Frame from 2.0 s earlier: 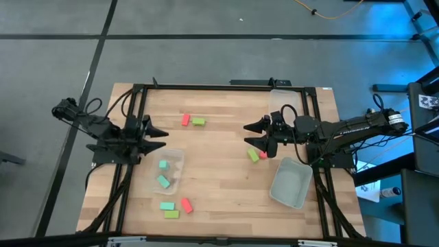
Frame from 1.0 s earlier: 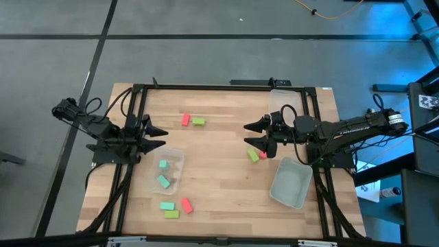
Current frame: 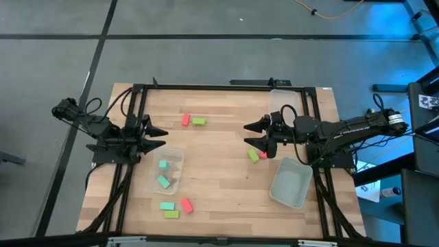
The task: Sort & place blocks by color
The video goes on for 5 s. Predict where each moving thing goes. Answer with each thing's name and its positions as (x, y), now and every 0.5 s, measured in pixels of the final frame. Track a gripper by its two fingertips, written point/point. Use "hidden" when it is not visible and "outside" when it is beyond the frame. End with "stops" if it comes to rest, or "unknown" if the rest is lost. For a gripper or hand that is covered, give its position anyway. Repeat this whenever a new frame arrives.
teal rectangular block: (167, 206) (167, 206) (167, 206) hidden hidden (167, 206) hidden hidden hidden hidden (177, 177)
clear plastic container: (167, 172) (167, 172) (167, 172) (167, 171) (167, 166) (166, 163) stops
robot's left gripper: (169, 134)/(166, 142) (171, 137)/(169, 145) (178, 190)/(174, 201) (170, 210)/(167, 220) (167, 195)/(165, 204) (167, 192)/(166, 202) (166, 203)/(164, 213) (165, 202)/(163, 212) (163, 202)/(162, 212) (163, 204)/(161, 210) (173, 189)/(172, 196)
robot's right gripper: (244, 139)/(244, 127) (244, 139)/(244, 127) (245, 145)/(243, 133) stops

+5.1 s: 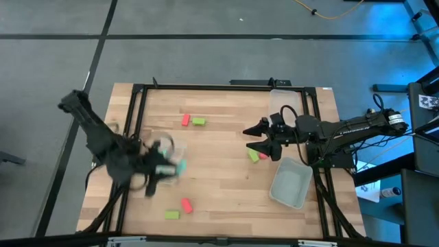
teal rectangular block: (181, 167) (190, 141) (192, 136) (192, 136) (192, 136) (187, 141) (174, 147) (166, 161) hidden hidden (167, 161)
robot's left gripper: (179, 170)/(178, 177) (193, 145)/(192, 150) (194, 139)/(193, 145) (194, 139)/(194, 144) (195, 140)/(194, 145) (195, 142)/(194, 147) (169, 150)/(170, 155) (160, 163)/(161, 168) (160, 162)/(161, 167) (161, 160)/(163, 167) (166, 157)/(168, 166)

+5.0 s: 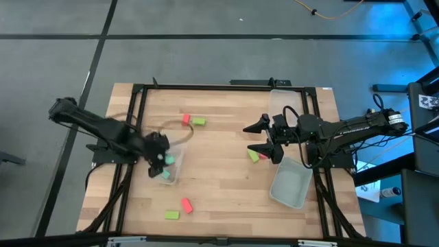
green arch block: (198, 121) (198, 121) (198, 121) (198, 121) (198, 121) (198, 121) (198, 121) (198, 121) (202, 124) (208, 127) (215, 135)
robot's left gripper: (166, 157)/(168, 166) (177, 117)/(176, 128) (186, 123)/(186, 134) (186, 123)/(186, 134) (192, 115)/(195, 123) (198, 113)/(200, 121) (201, 118)/(201, 126) (199, 120)/(199, 127) (200, 119)/(201, 124) (209, 125)/(210, 130) (216, 137)/(216, 142)
robot's right gripper: (247, 146)/(243, 130) (247, 140)/(244, 125) (246, 145)/(244, 127) (246, 146)/(244, 127) (246, 145)/(244, 127) (246, 145)/(243, 128) (246, 145)/(243, 127) (246, 145)/(243, 127) (246, 145)/(243, 127) (245, 141)/(243, 125) (227, 147)/(229, 126)

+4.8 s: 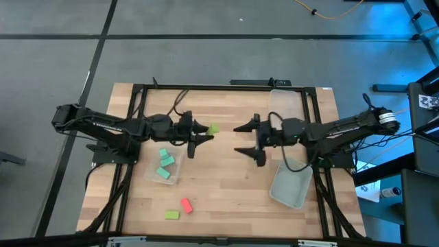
green arch block: (212, 130) (216, 137) (216, 141) (216, 149) (215, 157) (217, 159) (224, 153) (231, 147) (240, 132) (249, 115) hidden
robot's left gripper: (213, 131)/(214, 136) (216, 140)/(216, 143) (216, 144)/(216, 146) (215, 157)/(215, 159) (215, 160)/(214, 162) (214, 162)/(213, 164) (217, 156)/(216, 159) (209, 115)/(206, 120) (181, 110)/(179, 117) (178, 111)/(178, 119) (178, 112)/(177, 120)
robot's right gripper: (234, 150)/(233, 131) (221, 145)/(222, 126) (217, 144)/(217, 133) (218, 155)/(216, 146) (218, 162)/(216, 153) (216, 166)/(213, 157) (218, 166)/(215, 159) (231, 154)/(229, 146) (247, 132)/(248, 125) (250, 118)/(252, 112) (256, 102)/(261, 97)

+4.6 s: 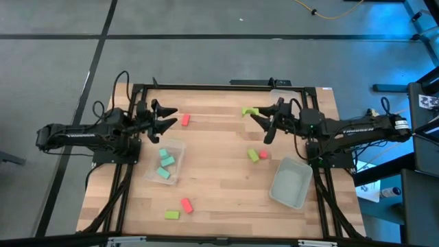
green arch block: (250, 112) hidden hidden hidden hidden (282, 110) hidden (282, 110) stops
robot's left gripper: (178, 110)/(177, 119) (178, 111)/(177, 120) (175, 106)/(176, 114) (172, 100)/(173, 108) (172, 100)/(172, 107) (172, 101)/(172, 109) (174, 106)/(172, 114) (173, 108)/(170, 115) (174, 108)/(171, 115) (177, 114)/(174, 121) (177, 115)/(173, 121)
robot's right gripper: (251, 114)/(253, 108) (258, 101)/(263, 96) (280, 100)/(285, 96) (278, 103)/(283, 101) (279, 105)/(285, 103) (277, 103)/(288, 100) (253, 106)/(256, 102) (248, 127)/(247, 120) (251, 149)/(247, 140) (252, 154)/(248, 145) (246, 162)/(253, 153)

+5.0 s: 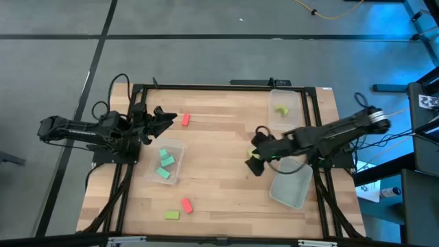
green rectangular block: (253, 155) hidden hidden hidden (230, 141) (231, 140) hidden hidden (281, 118) stops
robot's left gripper: (177, 115)/(173, 121) (177, 115)/(173, 121) (177, 115)/(173, 121) (177, 115)/(173, 121) (182, 119)/(179, 125) (208, 130)/(208, 140) (198, 125)/(197, 135) (183, 109)/(183, 120) (181, 102)/(183, 111) (181, 102)/(183, 112) (181, 107)/(181, 117)
robot's right gripper: (246, 162)/(253, 153) (247, 158)/(257, 151) (245, 157)/(255, 150) (248, 154)/(252, 151) (229, 148)/(231, 144) (224, 138)/(225, 133) (247, 117)/(250, 113) (277, 108)/(283, 106) (276, 114)/(281, 112) (275, 116)/(282, 114) (274, 109)/(284, 105)

